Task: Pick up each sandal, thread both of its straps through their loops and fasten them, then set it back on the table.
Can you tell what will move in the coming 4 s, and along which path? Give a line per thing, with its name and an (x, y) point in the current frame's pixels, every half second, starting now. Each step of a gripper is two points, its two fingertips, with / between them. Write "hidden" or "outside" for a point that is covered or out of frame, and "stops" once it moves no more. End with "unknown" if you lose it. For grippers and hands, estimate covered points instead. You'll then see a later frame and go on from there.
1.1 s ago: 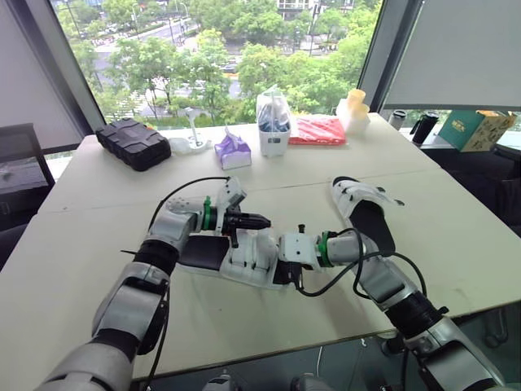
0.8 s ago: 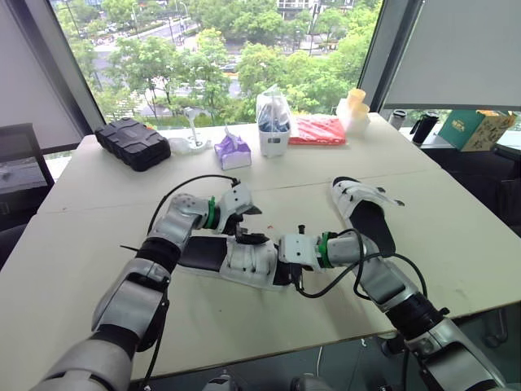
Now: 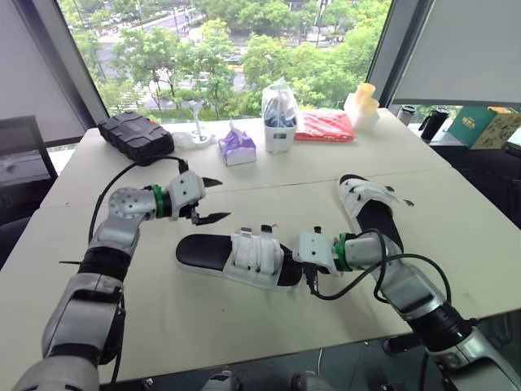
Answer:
white sandal with black insole: (237, 259) (237, 259) (238, 252) (243, 221) (236, 202) (216, 205) stops
left gripper: (222, 183)/(230, 213) (240, 222)/(237, 244) (254, 234)/(251, 240) (255, 198)/(254, 203) (246, 175)/(248, 180) (224, 182)/(228, 188) (218, 193)/(228, 206) (213, 205)/(229, 225) (208, 214)/(229, 239)
right gripper: (278, 257)/(278, 261) (310, 245)/(310, 248) (319, 236)/(319, 239) (318, 237)/(318, 240) (315, 241)/(315, 244) (314, 241)/(314, 245) (317, 234)/(317, 238) (320, 227)/(320, 230) (322, 222)/(322, 225)

